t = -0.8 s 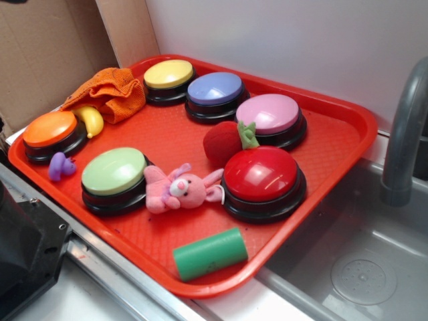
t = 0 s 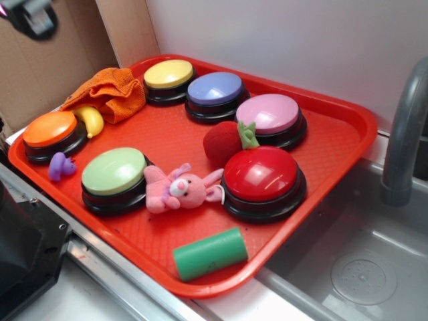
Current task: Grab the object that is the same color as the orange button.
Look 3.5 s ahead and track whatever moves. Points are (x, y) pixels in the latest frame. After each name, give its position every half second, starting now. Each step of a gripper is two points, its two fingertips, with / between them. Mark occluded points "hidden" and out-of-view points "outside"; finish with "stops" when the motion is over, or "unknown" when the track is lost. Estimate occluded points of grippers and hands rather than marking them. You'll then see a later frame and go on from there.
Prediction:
orange cloth: (108, 94) (108, 94) (108, 94) (108, 94) (108, 95) (109, 95) (109, 95) (105, 75)
robot's right gripper: (21, 19)/(50, 34) (64, 52)/(91, 72) (87, 75)/(113, 95) (88, 92)/(114, 114) (88, 91)/(115, 113) (95, 92)/(111, 104) (99, 93)/(108, 100) (91, 58)/(103, 63)

